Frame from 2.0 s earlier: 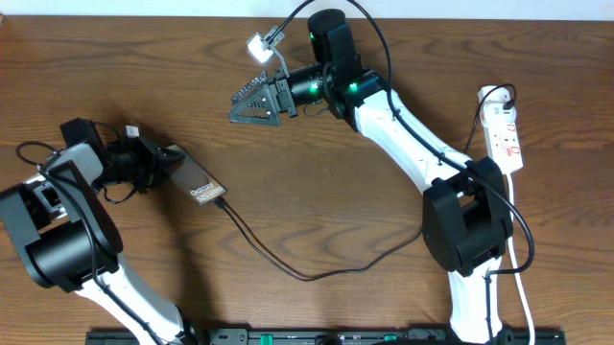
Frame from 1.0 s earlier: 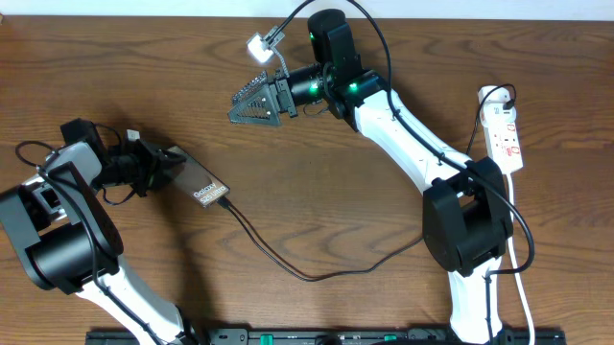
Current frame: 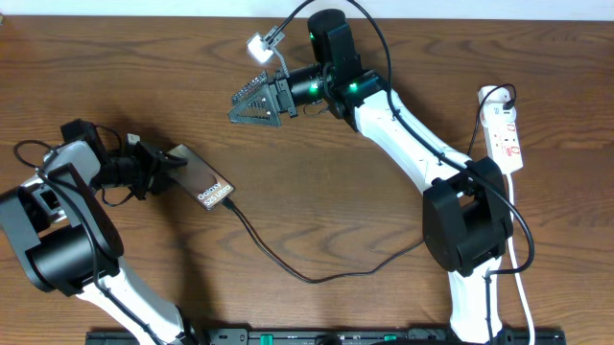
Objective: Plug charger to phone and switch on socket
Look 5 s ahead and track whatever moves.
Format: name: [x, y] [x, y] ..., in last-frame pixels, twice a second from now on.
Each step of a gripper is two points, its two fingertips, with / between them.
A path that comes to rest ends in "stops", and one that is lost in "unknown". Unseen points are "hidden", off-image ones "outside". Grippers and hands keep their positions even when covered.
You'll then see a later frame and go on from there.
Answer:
robot's left gripper: [178, 176]/[183, 163] [179, 180]/[184, 167] [177, 183]/[186, 161] [170, 193]/[179, 163] [138, 145]/[161, 124] [157, 121]/[197, 109] [162, 125]/[201, 110] [162, 125]/[201, 110] [163, 129]/[202, 114] stops
robot's right gripper: [232, 116]/[235, 103] [232, 116]/[235, 103] [232, 116]/[235, 103] [232, 116]/[235, 103] [236, 120]/[246, 113] [313, 95]/[351, 98] [449, 33]/[494, 45] [584, 50]/outside [553, 89]/[581, 105] [508, 106]/[537, 118] [505, 109]/[537, 121]

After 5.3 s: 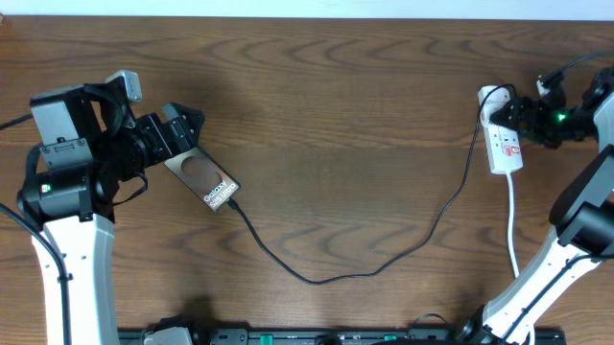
robot's right gripper: [491, 119]/[518, 132] [489, 117]/[515, 129] [485, 114]/[512, 125] [484, 113]/[511, 125] [483, 112]/[510, 125] [482, 111]/[508, 125] [481, 111]/[507, 125] [481, 113]/[509, 129] [498, 101]/[531, 117] [513, 96]/[550, 116] [529, 83]/[569, 109]

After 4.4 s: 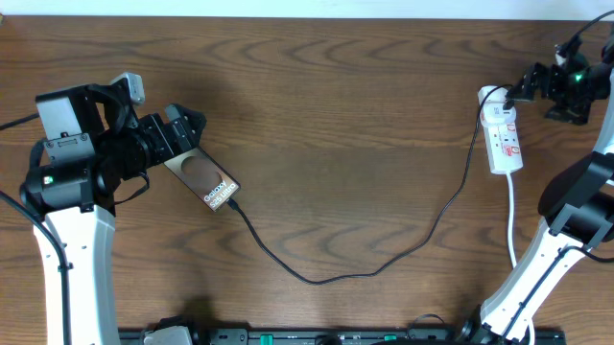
robot's left gripper: [166, 134]/[204, 118] [166, 134]/[204, 118] [166, 134]/[204, 118] [163, 137]/[202, 120] [145, 151]/[196, 142] [155, 174]/[205, 174] [162, 193]/[212, 195] stops
robot's right gripper: [510, 96]/[546, 115] [528, 86]/[567, 111] stops

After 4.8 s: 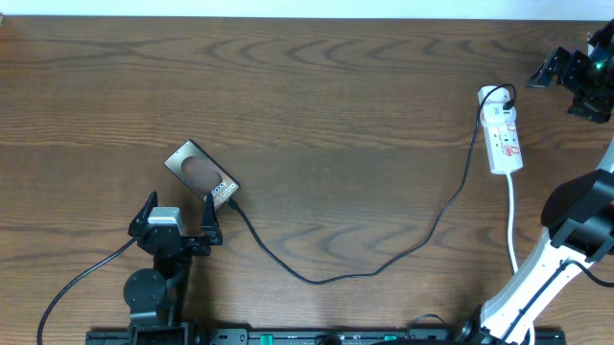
robot's right gripper: [530, 83]/[570, 109] [530, 83]/[569, 109] [526, 77]/[568, 101] [496, 99]/[544, 110] [473, 126]/[527, 126] [437, 176]/[493, 160] [436, 199]/[490, 190] [444, 197]/[499, 193] stops

